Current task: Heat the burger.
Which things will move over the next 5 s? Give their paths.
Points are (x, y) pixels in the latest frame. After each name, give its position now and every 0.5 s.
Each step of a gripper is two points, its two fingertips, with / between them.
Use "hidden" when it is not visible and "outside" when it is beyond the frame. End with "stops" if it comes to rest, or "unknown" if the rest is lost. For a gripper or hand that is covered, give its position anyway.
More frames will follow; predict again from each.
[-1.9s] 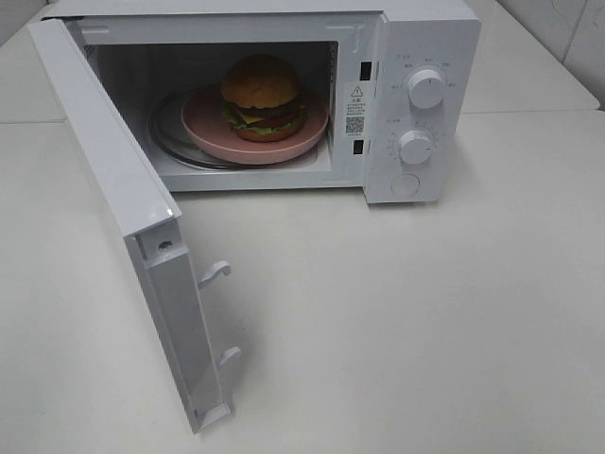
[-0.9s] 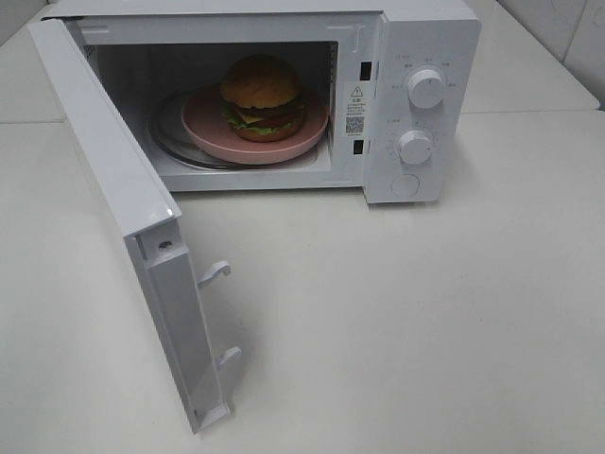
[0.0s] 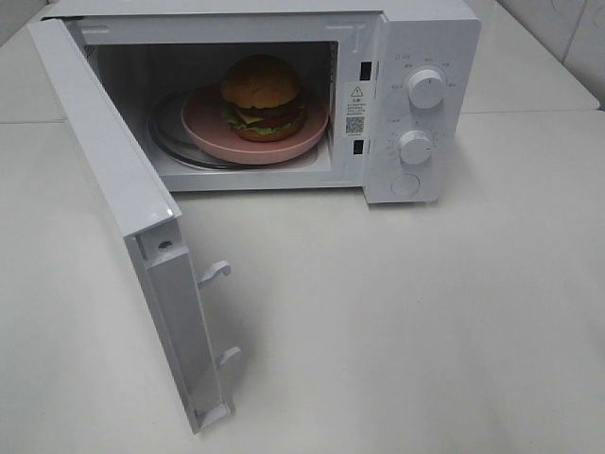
right gripper: outside (523, 213)/(529, 181) (376, 215)/(404, 164) (325, 196)/(345, 146) (281, 180)/(298, 132) (238, 163)/(251, 117) (237, 162)/(250, 120) (240, 171)/(253, 128) (252, 185)/(262, 140) (262, 186)/(270, 145) (264, 185)/(271, 151)

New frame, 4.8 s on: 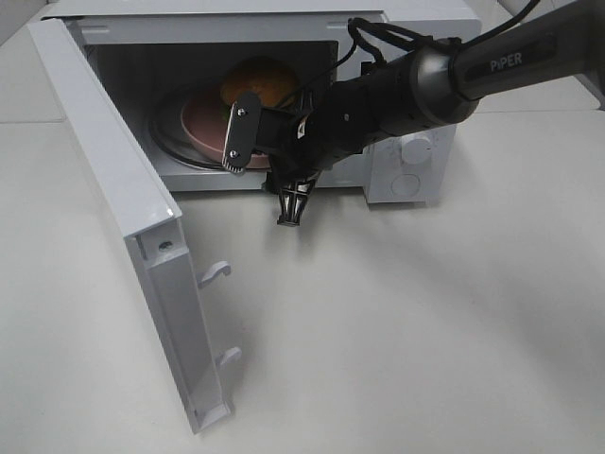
pink plate: (254, 126) (253, 122) (250, 124) (248, 137) (252, 160) (275, 188) (336, 231) (441, 272) (534, 257) (541, 263) (548, 270)
burger: (263, 100) (275, 110) (285, 117) (288, 121) (295, 135) (321, 158) (382, 199) (489, 243) (579, 239) (583, 249) (587, 259)
right gripper: (264, 186)/(271, 149) (264, 182)/(271, 155) (270, 180)/(275, 161) (280, 183)/(283, 167) (293, 200)/(296, 183) (327, 224)/(330, 208) (398, 268)/(401, 251) (506, 313)/(509, 295) (564, 304)/(566, 287) (561, 317)/(567, 289) (558, 331)/(568, 291)

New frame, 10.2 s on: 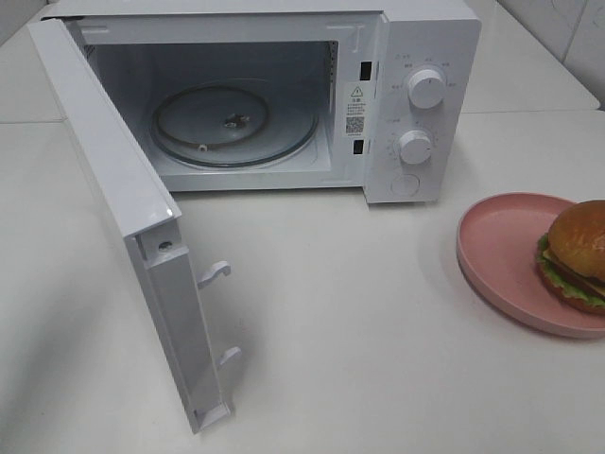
white microwave door: (135, 210) (137, 209) (168, 192) (212, 155) (217, 124) (216, 112) stops
left gripper: outside (45, 149)/(27, 118) (108, 164)/(89, 124) (179, 164)/(162, 117) (261, 149)/(242, 103) (320, 148)/(301, 104) (297, 149)/(267, 129) (273, 151)/(234, 153) (193, 123)/(149, 150) outside outside

